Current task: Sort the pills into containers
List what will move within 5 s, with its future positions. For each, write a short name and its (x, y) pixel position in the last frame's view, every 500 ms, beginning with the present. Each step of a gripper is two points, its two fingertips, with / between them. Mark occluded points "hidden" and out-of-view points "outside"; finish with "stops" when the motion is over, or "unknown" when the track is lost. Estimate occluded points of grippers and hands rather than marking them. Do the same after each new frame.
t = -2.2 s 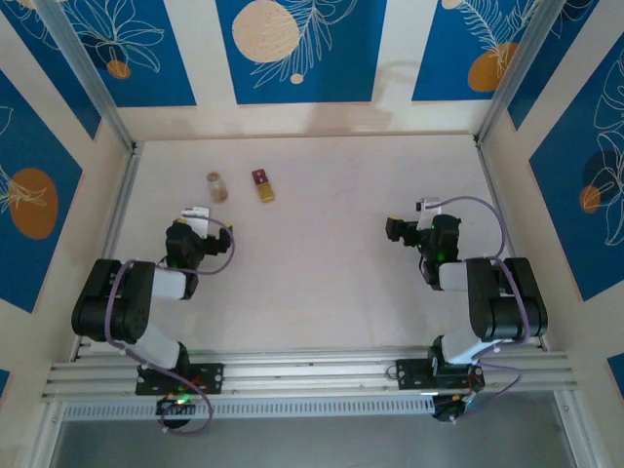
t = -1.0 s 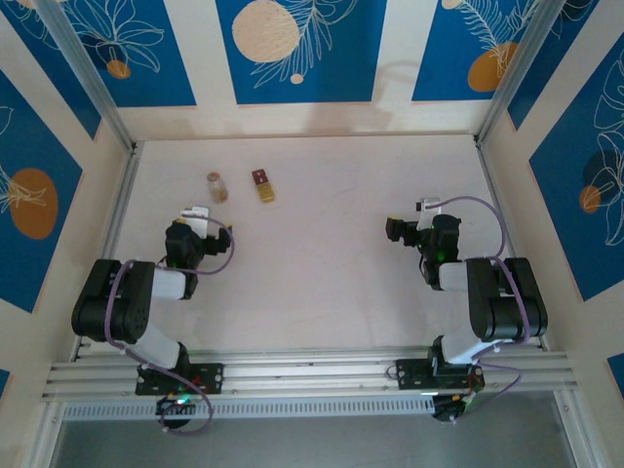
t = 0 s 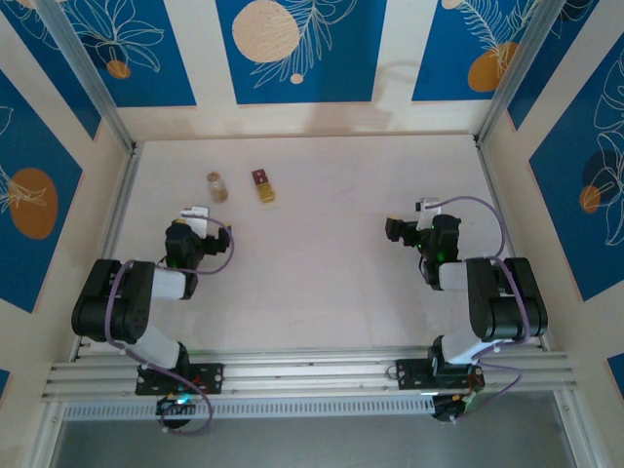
red and yellow pill box: (263, 185) (263, 185) (263, 185) (263, 185) (263, 185) (263, 185) (263, 185) (262, 187) (261, 191) (260, 194) (271, 212)
robot's left gripper: (190, 220)/(223, 224) (182, 220)/(217, 221) (156, 224)/(192, 212) (171, 214)/(203, 200) (216, 202)/(248, 194) (244, 184)/(277, 179) (252, 179)/(278, 176) (251, 187)/(271, 183) (254, 188)/(268, 185) (255, 189)/(267, 186) (261, 214)/(272, 206)
robot's right gripper: (393, 217)/(423, 215) (393, 216)/(425, 215) (403, 198)/(437, 203) (365, 205)/(397, 203) (327, 230)/(354, 214) (345, 223)/(376, 213) stops

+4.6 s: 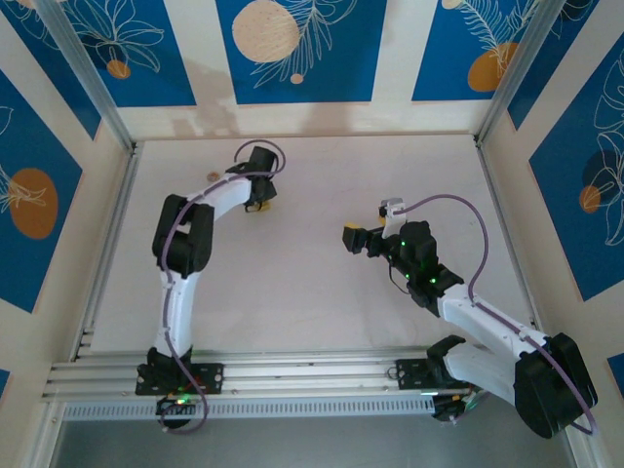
red and yellow pill box: (259, 195) (274, 216) (289, 237) (298, 250) (298, 250) (297, 251) (298, 251) (301, 254) (311, 262) stops
robot's left gripper: (253, 197)/(264, 192) (273, 221)/(284, 214) (290, 250)/(301, 242) (286, 254)/(306, 238) (244, 205)/(268, 197) (272, 223)/(287, 218) (283, 227)/(296, 222) (287, 242)/(301, 238) (283, 248)/(297, 245) (269, 238)/(284, 234) (268, 240)/(282, 237)
robot's right gripper: (347, 225)/(378, 217) (350, 222)/(382, 215) (373, 215)/(404, 217) (380, 214)/(411, 219) (366, 224)/(396, 226) (330, 252)/(354, 255) (312, 263)/(328, 269) (316, 256)/(332, 261) (335, 250)/(352, 254) (323, 271)/(339, 279) (314, 263)/(329, 270)

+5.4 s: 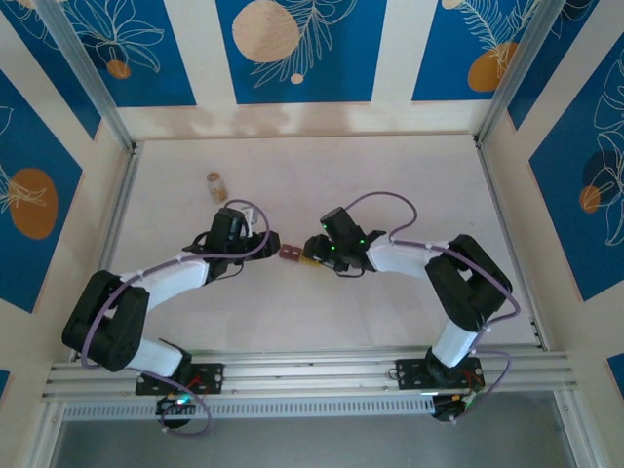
robot's left gripper: (262, 243)/(277, 240) (269, 247)/(281, 243) (274, 252)/(285, 247) (281, 257)/(291, 253) (282, 259)/(293, 255) (283, 258)/(293, 254) (283, 258)/(294, 254) (265, 230)/(284, 232) (277, 233)/(286, 250) (276, 234)/(280, 256) (280, 235)/(284, 258)
robot's right gripper: (308, 252)/(324, 258) (304, 244)/(320, 248) (308, 244)/(325, 246) (308, 247)/(324, 249) (312, 253)/(327, 254) (308, 252)/(324, 252) (308, 251)/(323, 251) (309, 250)/(322, 249) (308, 249)/(321, 248) stops

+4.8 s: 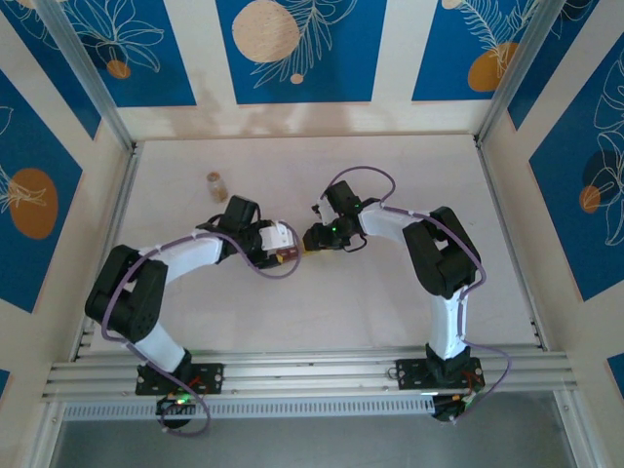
robot's left gripper: (277, 236)/(281, 258) (280, 238)/(282, 262) (282, 241)/(284, 264) (283, 241)/(285, 261) (283, 243)/(285, 263) (283, 246)/(284, 261) (283, 250)/(283, 261) (279, 247)/(281, 259) (278, 240)/(280, 254) (276, 226)/(280, 240) (274, 219)/(280, 235)

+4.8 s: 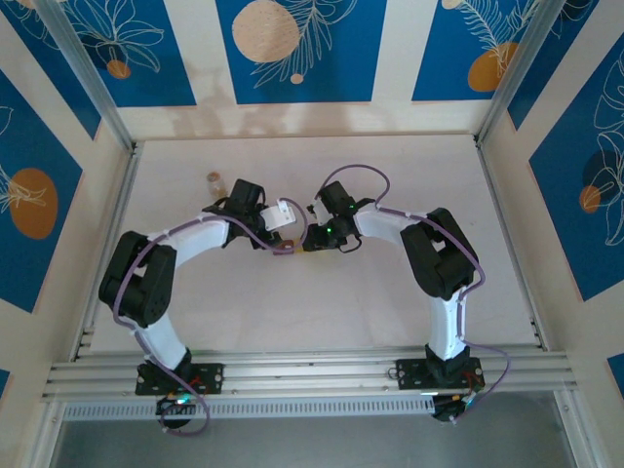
robot's left gripper: (274, 221)/(280, 237) (275, 215)/(281, 231) (273, 208)/(281, 223) (263, 203)/(274, 219) (260, 230)/(271, 247) (248, 200)/(266, 215) (188, 196)/(224, 190) (184, 200)/(216, 188) (190, 188)/(221, 178) (203, 186)/(228, 180) (209, 190)/(226, 185)
robot's right gripper: (305, 247)/(315, 246) (305, 247)/(315, 246) (305, 247)/(315, 246) (306, 247)/(317, 245) (307, 247)/(319, 246) (316, 247)/(330, 247) (322, 237)/(340, 235) (317, 238)/(341, 228) stops

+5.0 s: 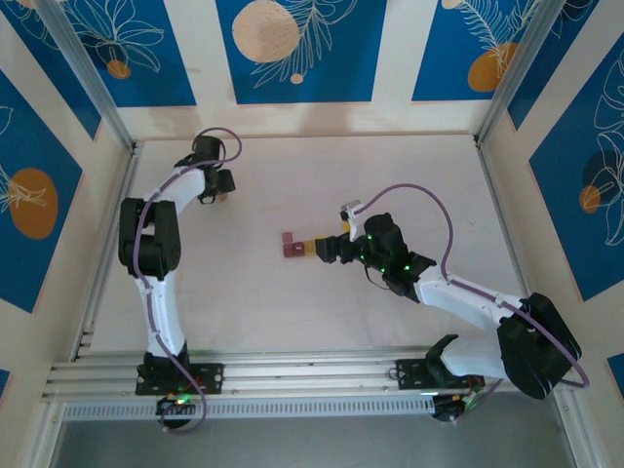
small clear pill bottle: (217, 187) (251, 212) (284, 236) (312, 258) (317, 271) (321, 281) stops
robot's left gripper: (209, 190)/(226, 185) (209, 192)/(223, 189) (243, 191)/(259, 195) (312, 259)/(319, 273) (319, 269)/(325, 288) (299, 255)/(313, 289) (243, 243)/(274, 263) (242, 245)/(273, 264) stops
robot's right gripper: (317, 238)/(342, 227) (318, 238)/(343, 227) (327, 227)/(355, 218) (379, 219)/(411, 220) (376, 238)/(407, 240) (361, 251)/(388, 249) (323, 262)/(345, 254) (314, 274)/(335, 264) (313, 274)/(331, 265) stops

